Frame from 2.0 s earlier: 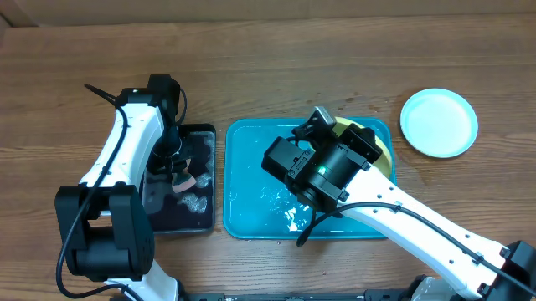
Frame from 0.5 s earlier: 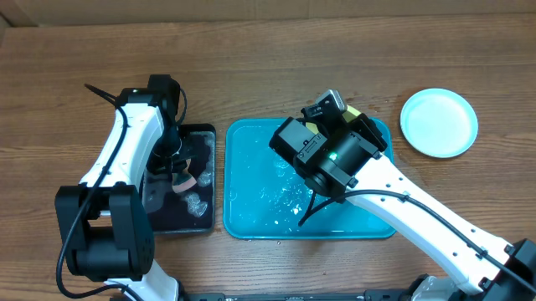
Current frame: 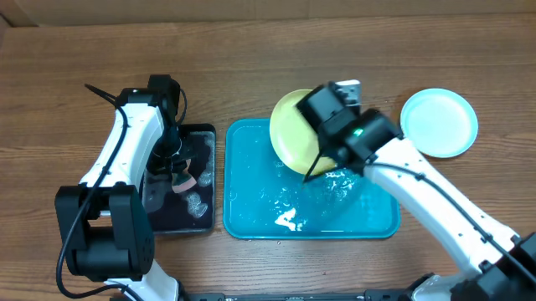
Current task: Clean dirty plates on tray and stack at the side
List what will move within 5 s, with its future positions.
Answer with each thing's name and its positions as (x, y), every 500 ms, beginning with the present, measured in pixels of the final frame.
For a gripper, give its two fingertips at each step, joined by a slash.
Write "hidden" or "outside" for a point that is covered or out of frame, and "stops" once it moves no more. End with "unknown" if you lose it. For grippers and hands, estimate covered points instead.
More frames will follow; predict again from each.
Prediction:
yellow plate: (307, 132) (396, 108) (435, 119) (439, 122) stops
robot's left gripper: (178, 171)/(178, 171) (178, 171)/(178, 171) (178, 171)/(178, 171) (178, 171)/(178, 171) (172, 178)/(172, 178) (166, 186)/(193, 177) (157, 163)/(198, 151) (135, 160)/(186, 147) (121, 184)/(174, 169) (125, 181)/(177, 166) (132, 177)/(182, 164)
robot's right gripper: (349, 133)/(349, 133) (426, 130)/(426, 130) (467, 150)/(468, 151) (449, 141)/(471, 173) (448, 106)/(481, 138) (395, 113)/(436, 134) (384, 116)/(429, 128) (384, 114)/(430, 124) (384, 111)/(429, 120) stops

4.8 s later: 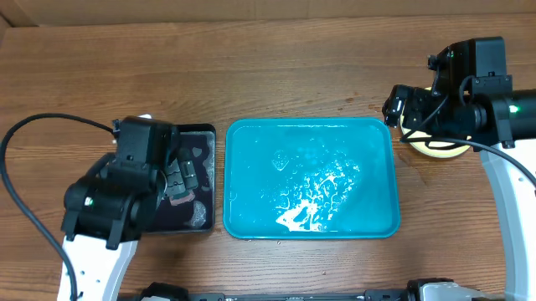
robot's left gripper: (129, 178)/(180, 165) (136, 175)/(186, 164) (122, 162)/(174, 145) (57, 180)/(112, 151) (27, 209)/(83, 169) stops
robot's right gripper: (384, 109)/(429, 119) (384, 109)/(429, 118) (384, 108)/(429, 117) (384, 106)/(429, 115) (384, 105)/(429, 114) (384, 104)/(429, 113) (384, 108)/(429, 117) (385, 107)/(431, 116) (403, 76)/(453, 83) (426, 148)/(480, 145) (401, 172)/(448, 161)

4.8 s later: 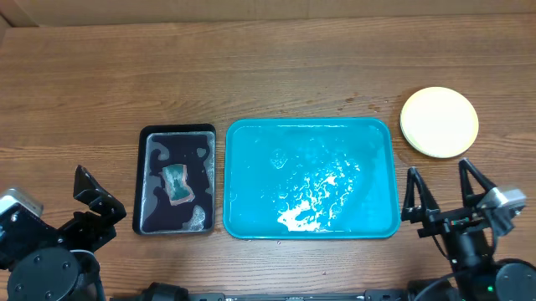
robot's left gripper: (26, 210)/(82, 170) (26, 210)/(82, 170) (26, 210)/(82, 170) (26, 210)/(82, 170) (26, 210)/(82, 170) (26, 210)/(82, 170) (26, 210)/(82, 170) (26, 210)/(82, 170) (36, 216)/(90, 177) (78, 183)/(120, 161) (98, 172)/(137, 162)
robot's right gripper: (410, 168)/(459, 159) (395, 172)/(439, 160) (391, 169)/(433, 155) (386, 169)/(425, 158) (378, 173)/(415, 167) stops

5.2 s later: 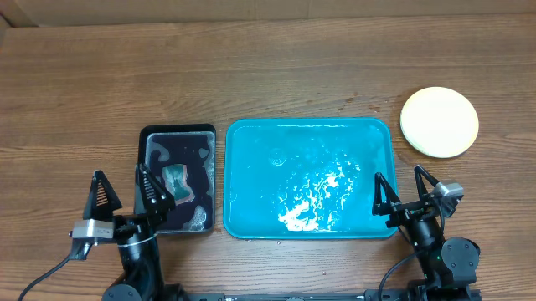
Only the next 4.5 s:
robot's left gripper: (100, 171)/(140, 163) (125, 174)/(161, 163) (143, 184)/(178, 171) stops

